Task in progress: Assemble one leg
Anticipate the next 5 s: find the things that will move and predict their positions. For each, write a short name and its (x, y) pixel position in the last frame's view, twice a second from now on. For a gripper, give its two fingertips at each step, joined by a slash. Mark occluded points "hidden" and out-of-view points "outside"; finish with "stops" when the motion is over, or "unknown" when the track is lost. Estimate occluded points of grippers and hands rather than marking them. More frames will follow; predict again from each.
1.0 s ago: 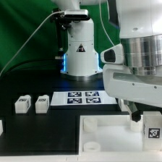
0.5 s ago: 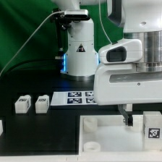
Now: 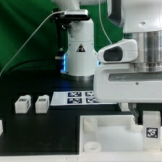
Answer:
white table leg with tags: (152, 131) (153, 132) (153, 132) (153, 132) (153, 132) (153, 132) (153, 132) (153, 133) (152, 132) (148, 131) (145, 132)
white square tabletop: (122, 135) (122, 135) (122, 135) (122, 135) (122, 135) (122, 135) (122, 135) (122, 135) (121, 135) (119, 132) (118, 134)
gripper: (144, 124)/(160, 124) (144, 122)/(157, 127) (152, 121)/(154, 128) (154, 120)/outside (144, 121)/outside (139, 124)/outside (148, 124)/outside (150, 123)/(161, 128) (156, 124)/(158, 131) (153, 123)/(151, 130) (160, 118)/(158, 131)

